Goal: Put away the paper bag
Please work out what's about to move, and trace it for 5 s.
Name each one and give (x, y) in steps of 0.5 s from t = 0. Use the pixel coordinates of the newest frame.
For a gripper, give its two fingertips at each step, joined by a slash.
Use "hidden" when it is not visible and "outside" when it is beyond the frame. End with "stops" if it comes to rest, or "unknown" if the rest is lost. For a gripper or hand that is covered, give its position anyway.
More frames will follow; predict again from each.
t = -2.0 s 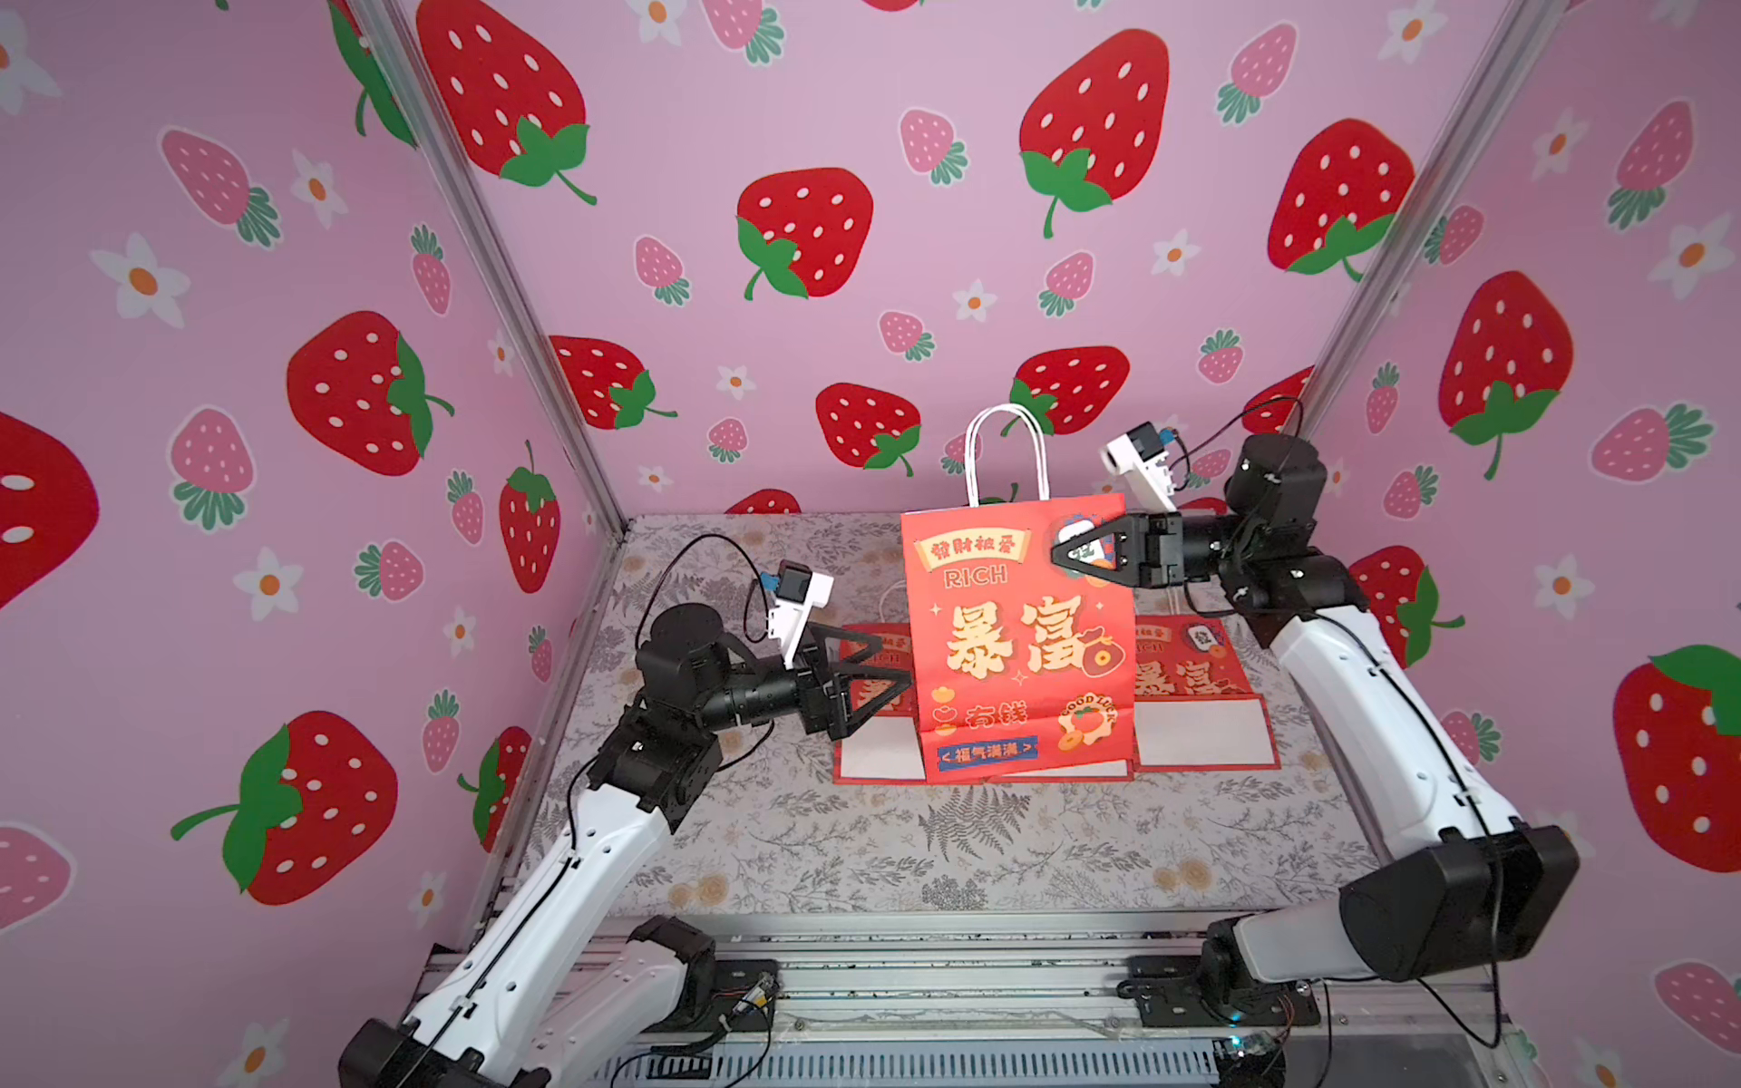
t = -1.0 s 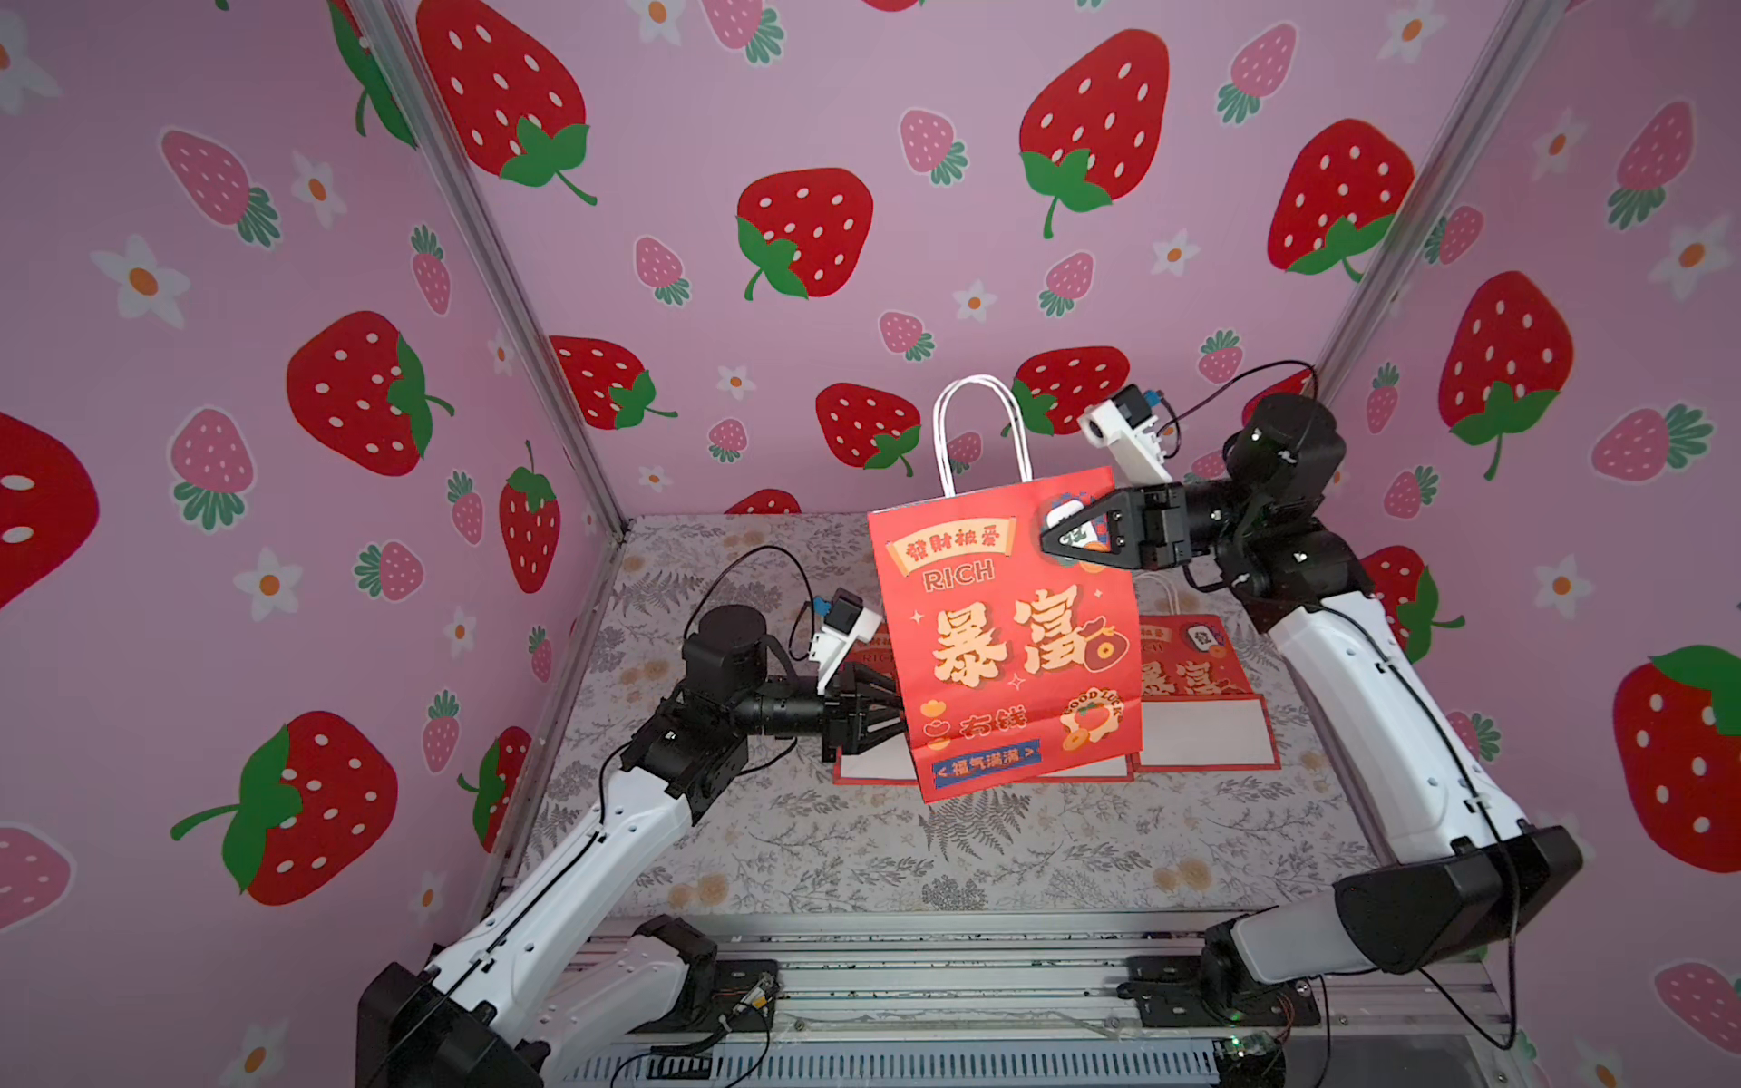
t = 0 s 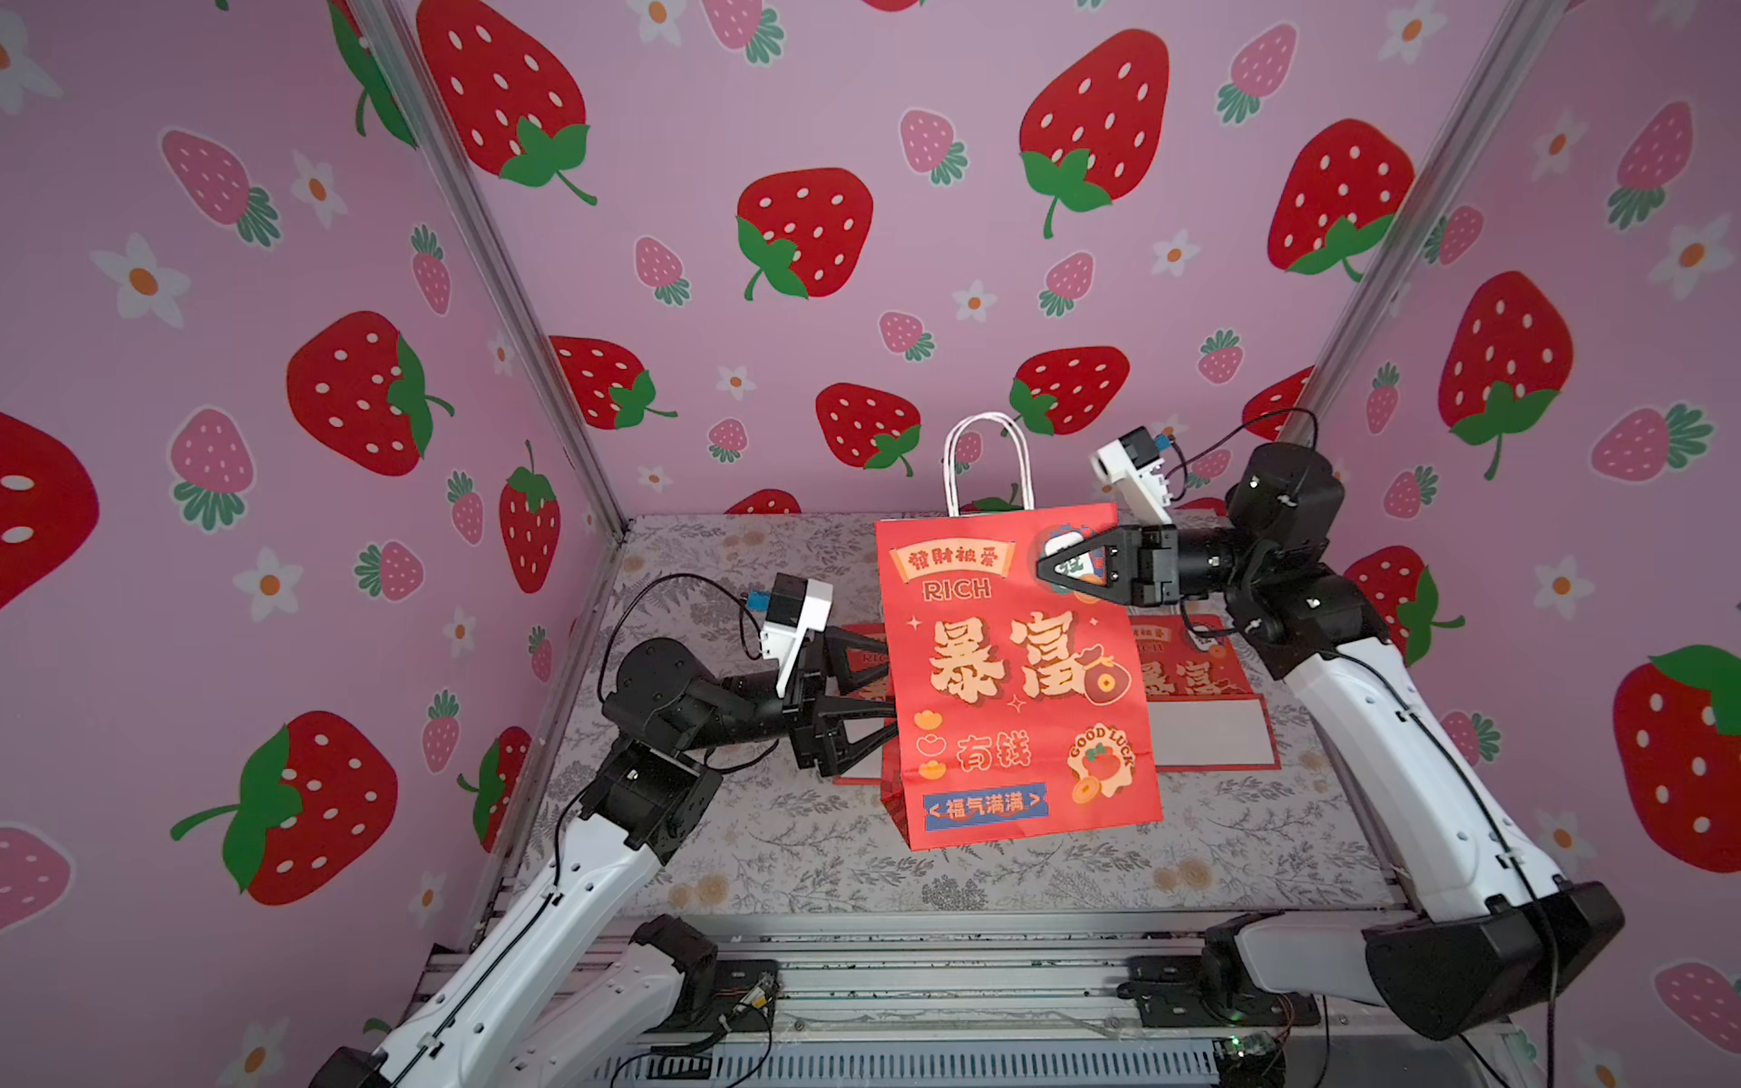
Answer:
red paper bag with white handles: (1017, 672) (1009, 645) (1001, 649) (995, 661) (987, 666) (973, 655) (976, 667) (972, 679) (960, 680) (960, 682) (989, 687)
robot's left gripper: (910, 656)/(915, 712) (852, 624)/(868, 671) (909, 650)/(920, 698) (928, 668)/(937, 693) (933, 673)/(933, 675) (919, 664)/(919, 665) (919, 670)/(919, 671) (918, 678)/(918, 679) (907, 676)/(907, 677) (905, 676)/(906, 677) (881, 653)/(893, 692)
robot's right gripper: (1041, 568)/(1040, 568) (1048, 571)/(1047, 571) (1037, 579)/(1036, 578) (1040, 581)/(1039, 581) (1024, 585)/(1023, 584) (1045, 630)/(1033, 615) (1052, 674)/(1041, 655) (1012, 687)/(1010, 676) (1020, 692)/(1020, 682) (1000, 691)/(1000, 690) (1021, 694)/(1022, 693)

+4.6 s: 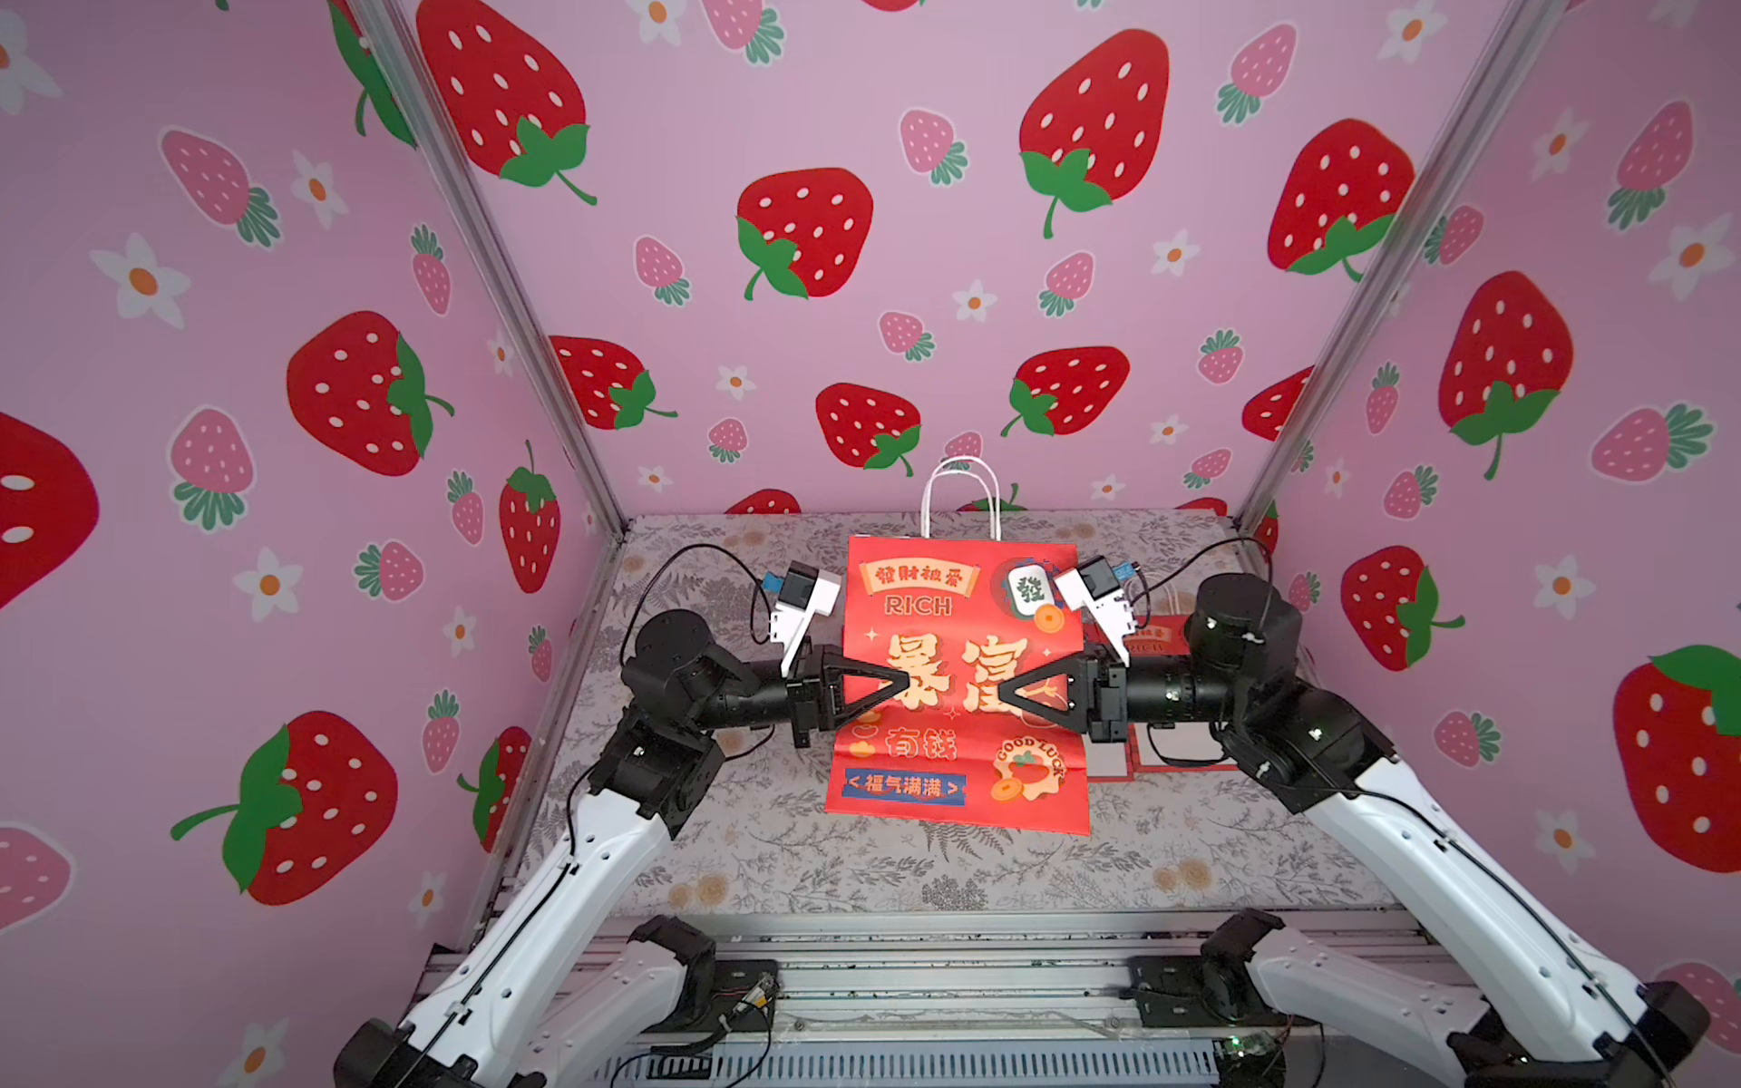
red paper bag with white handles: (960, 683) (996, 688) (1001, 699) (991, 690) (993, 683) (993, 674) (993, 664) stops
robot's left gripper: (905, 677)/(905, 678) (866, 647)/(882, 691) (896, 660)/(906, 694) (924, 691)/(926, 711) (934, 695)/(935, 724) (935, 710)/(935, 715) (933, 717)/(933, 719) stops
robot's right gripper: (1001, 692)/(1001, 690) (1030, 693)/(1030, 691) (1036, 707)/(1036, 705) (1027, 698)/(1027, 696) (1028, 686)/(1028, 684) (1030, 685)/(1031, 683) (1036, 708)/(1036, 693) (1032, 726)/(1034, 710) (1033, 715)/(1034, 708) (1034, 715)/(1035, 713) (1027, 702)/(1028, 692)

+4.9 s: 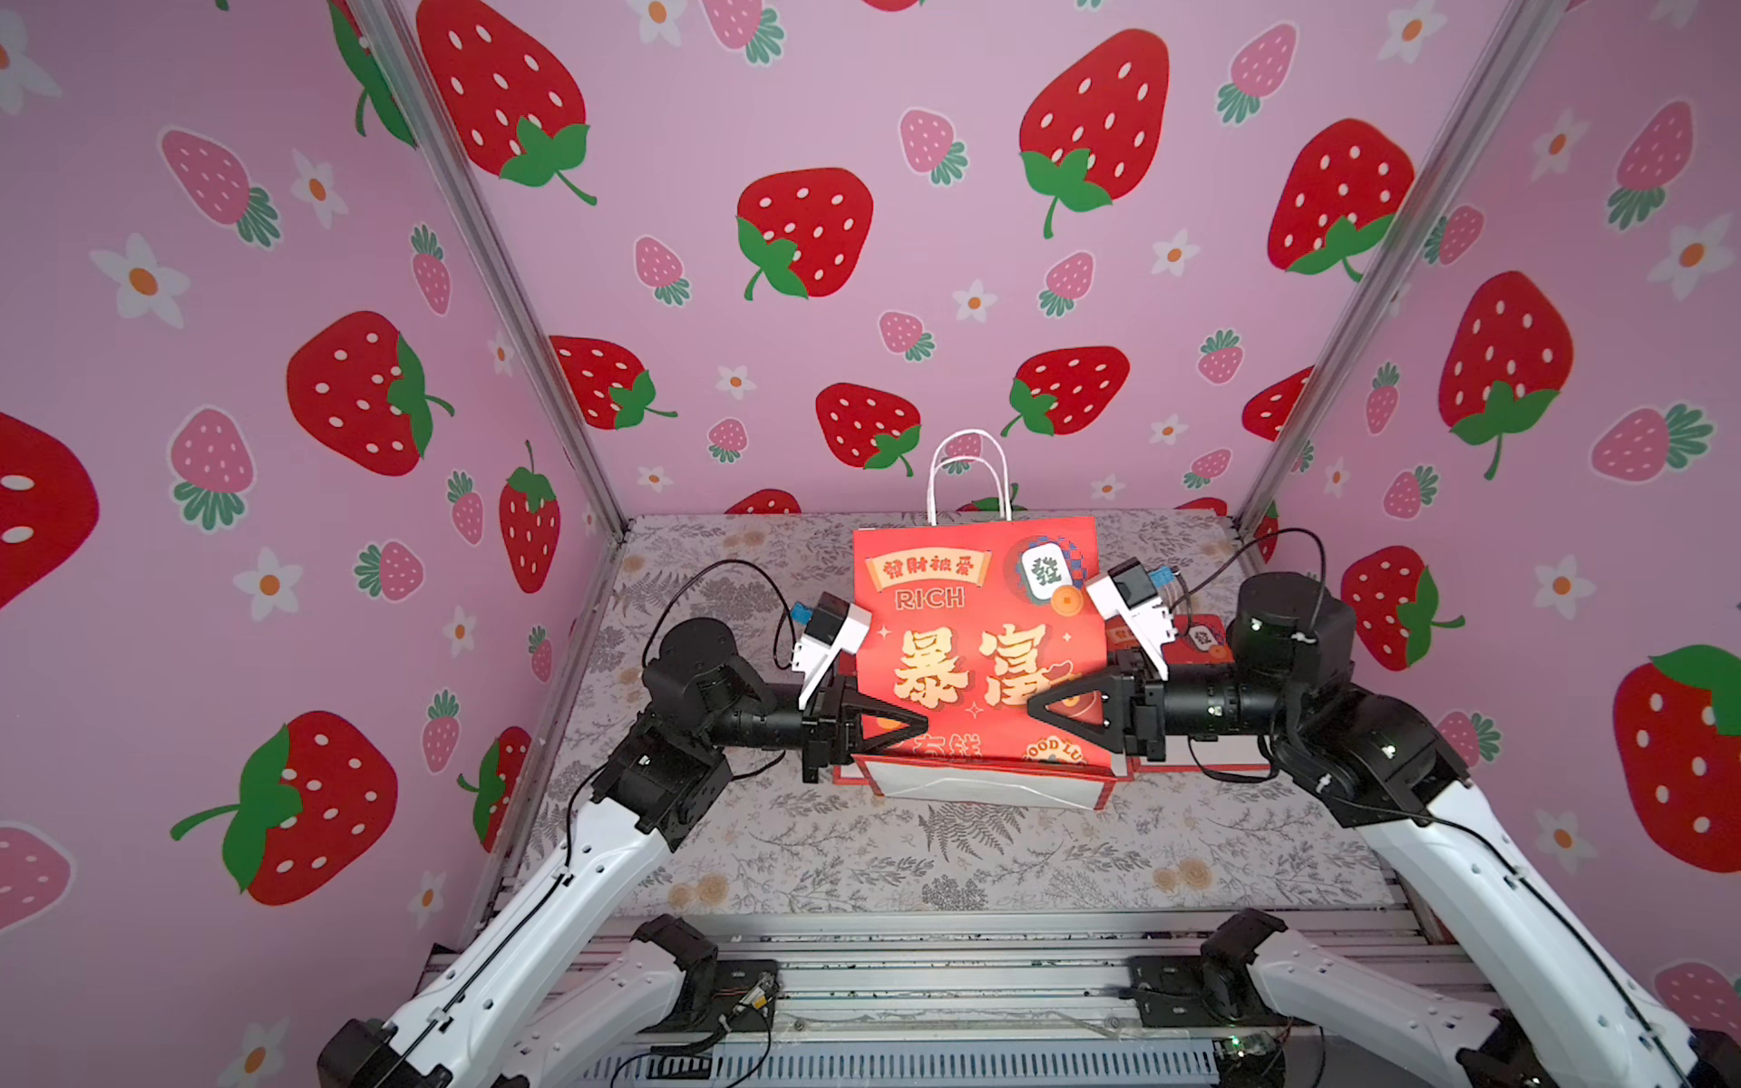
red paper bag with white handles: (979, 664) (996, 669) (1027, 631) (1037, 597) (980, 592) (957, 625) (956, 623) (954, 630) (944, 652) (940, 665) (953, 655)
robot's left gripper: (925, 722)/(925, 724) (919, 704)/(921, 724) (822, 629)/(856, 666) (852, 632)/(877, 661) (892, 648)/(908, 686) (909, 663)/(913, 709) (917, 684)/(918, 691) (918, 684)/(918, 686) (887, 646)/(900, 682) (885, 628)/(890, 636) (887, 628)/(901, 649)
robot's right gripper: (1030, 707)/(1031, 696) (1033, 700)/(1033, 698) (1064, 669)/(1065, 668) (1058, 616)/(1060, 615) (1009, 609)/(1010, 609) (997, 646)/(997, 645) (997, 661)/(995, 650) (997, 682)/(998, 657) (977, 685)/(978, 683) (984, 719)/(986, 709) (994, 694)/(995, 692)

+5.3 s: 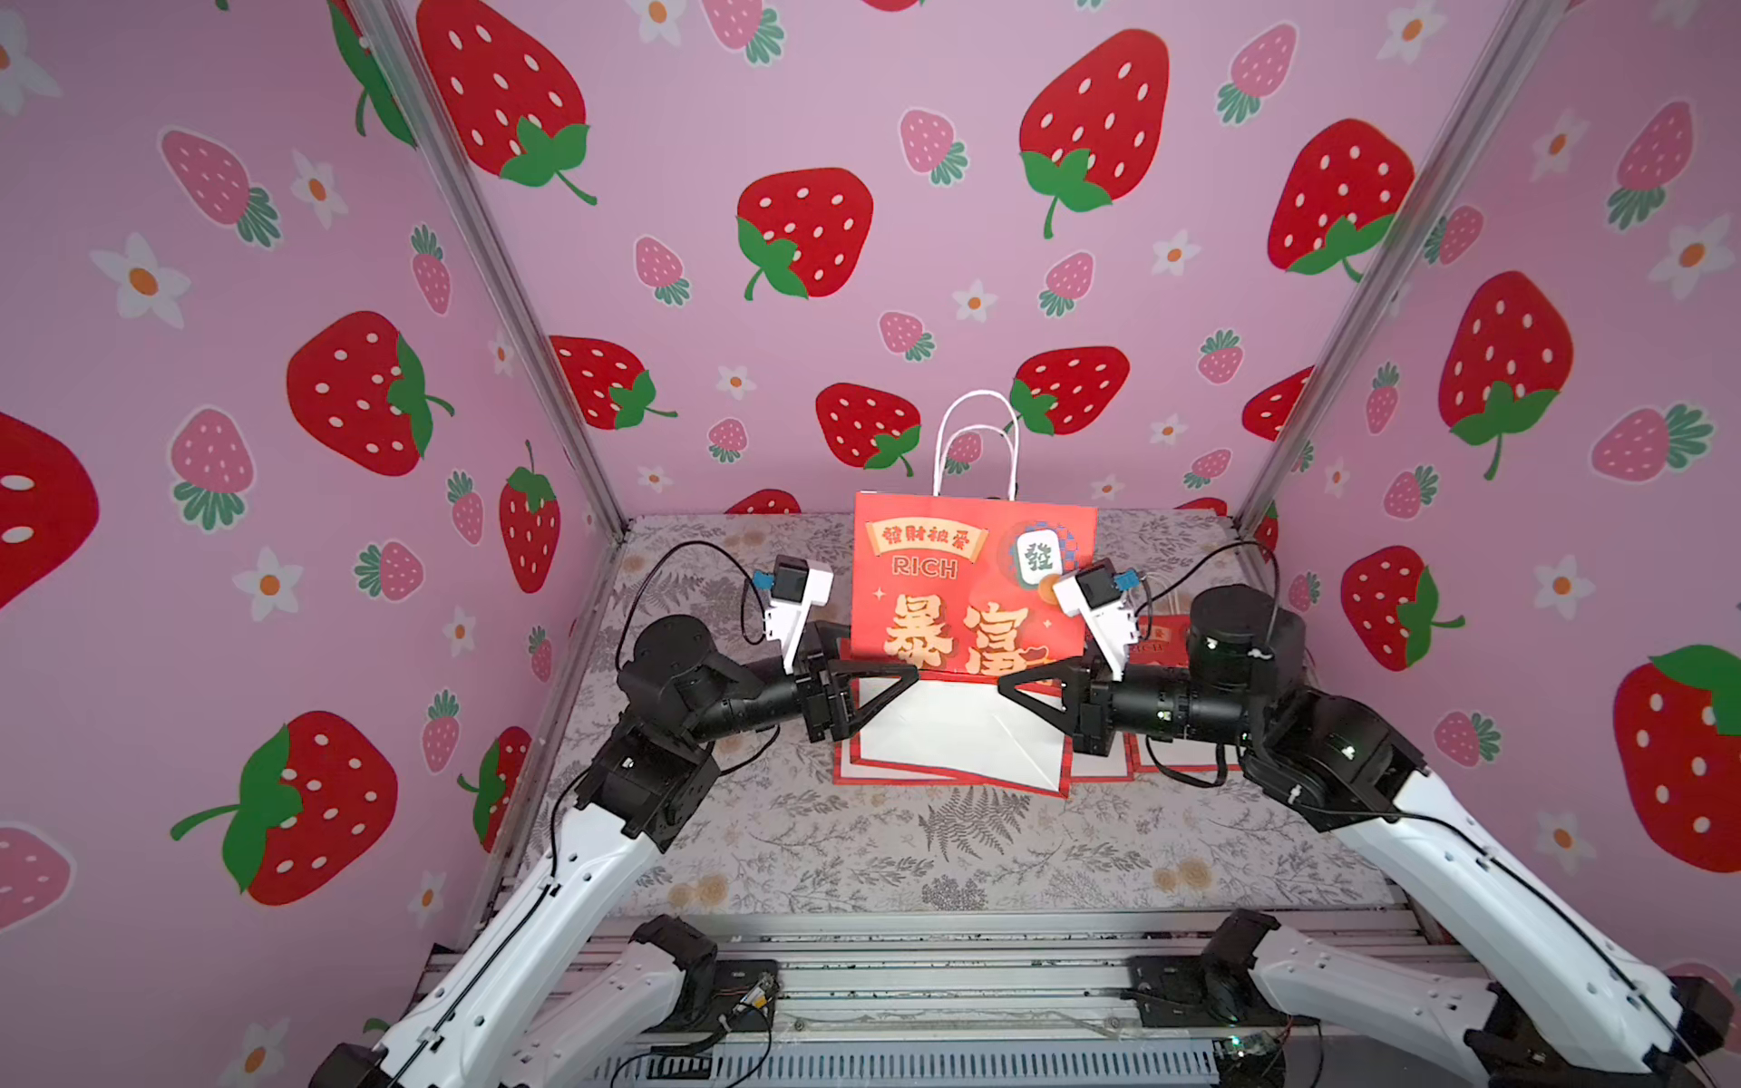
red paper bag with white handles: (966, 642) (955, 643) (952, 645) (939, 648) (874, 651) (814, 648) (782, 652) (772, 640) (758, 627) (763, 644) (768, 660)
robot's left gripper: (899, 643)/(916, 674) (906, 671)/(908, 673) (913, 681)/(919, 689) (904, 688)/(905, 689) (859, 688)/(861, 689) (801, 679)/(802, 679) (780, 672)/(782, 672) (752, 648)/(754, 648) (745, 627)/(746, 627) (756, 652)/(757, 652) (751, 665)/(752, 664)
robot's right gripper: (1001, 683)/(1003, 681) (988, 688)/(989, 686) (988, 690)/(988, 688) (997, 711)/(1020, 678) (1026, 712)/(1081, 678) (1028, 731)/(1090, 702) stops

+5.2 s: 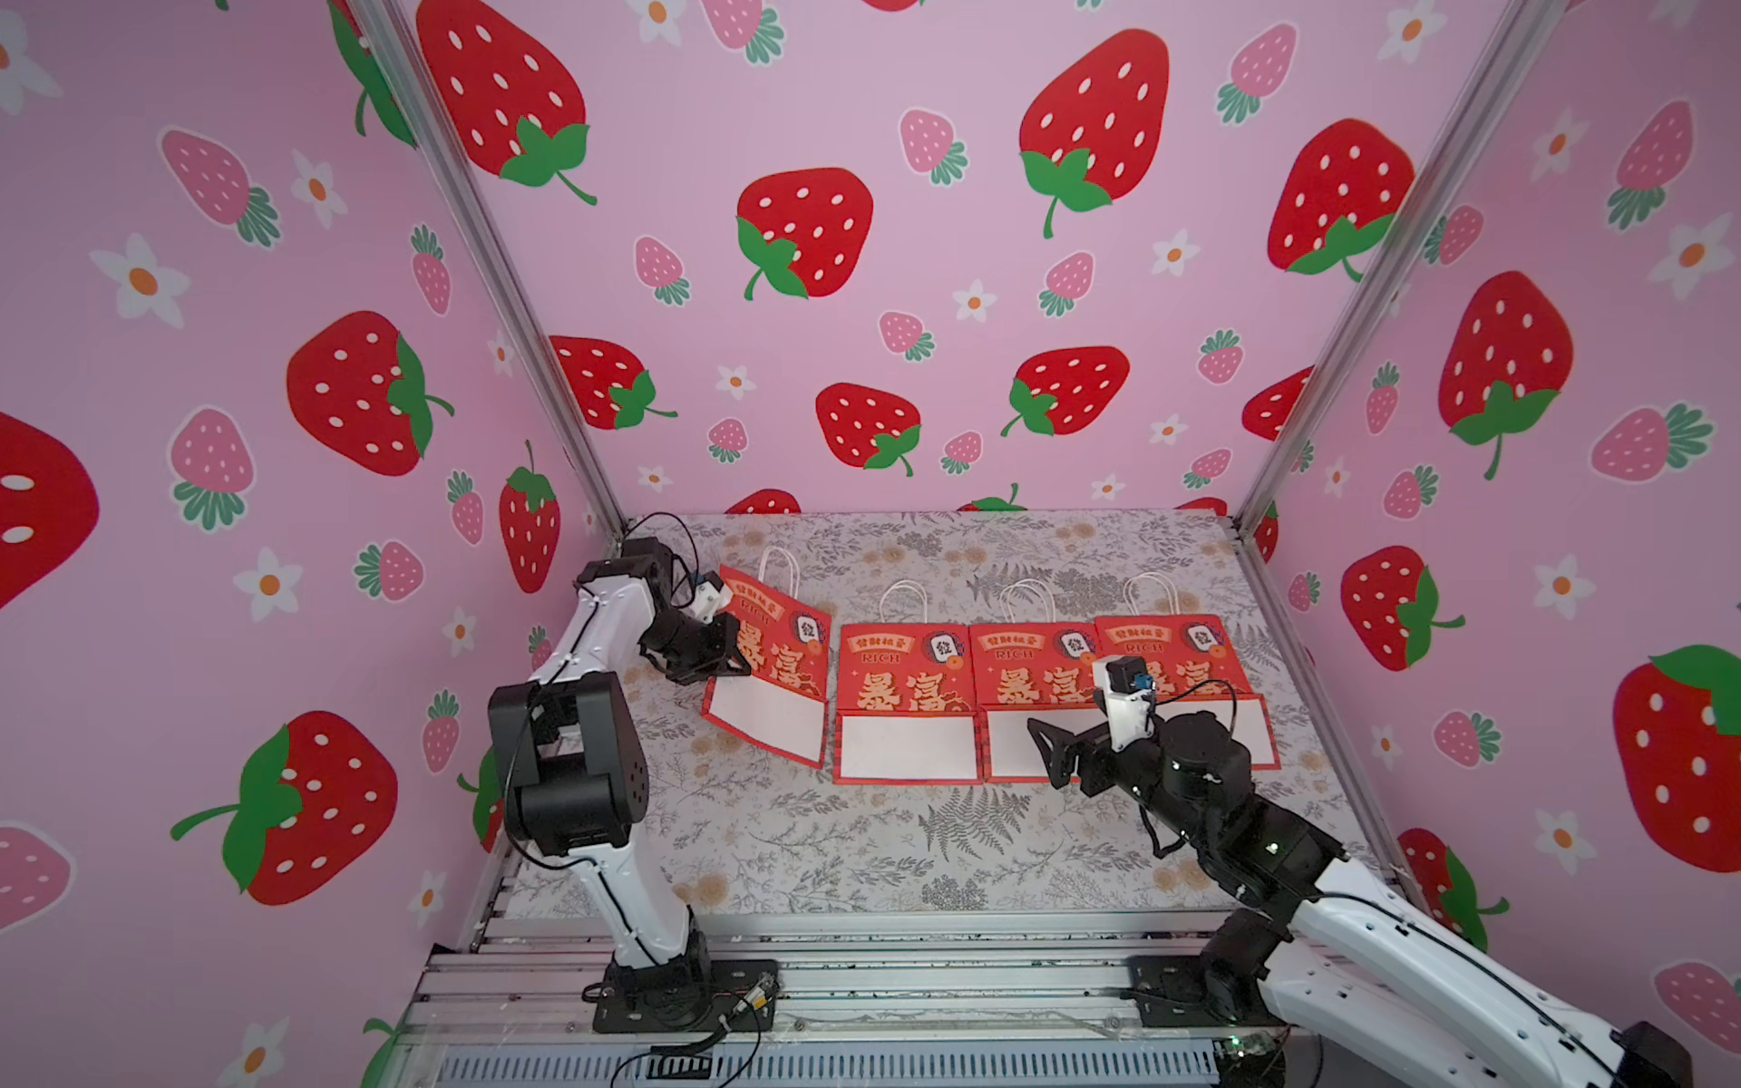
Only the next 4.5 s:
robot's left gripper: (750, 671)/(752, 671) (750, 687)/(751, 686) (732, 704)/(750, 697) (717, 713)/(752, 701) (704, 719)/(754, 704) (663, 692)/(726, 683) (688, 620)/(763, 624) (695, 688)/(765, 688) (701, 683)/(765, 683) (706, 670)/(770, 671)
robot's right gripper: (1032, 722)/(1094, 694) (1032, 721)/(1095, 694) (1032, 721)/(1095, 694) (1032, 721)/(1095, 694) (1033, 720)/(1096, 694) (1033, 720)/(1096, 694) (1059, 699)/(1128, 683) (1155, 667)/(1230, 676) (1153, 677)/(1224, 688) (1133, 664)/(1200, 669)

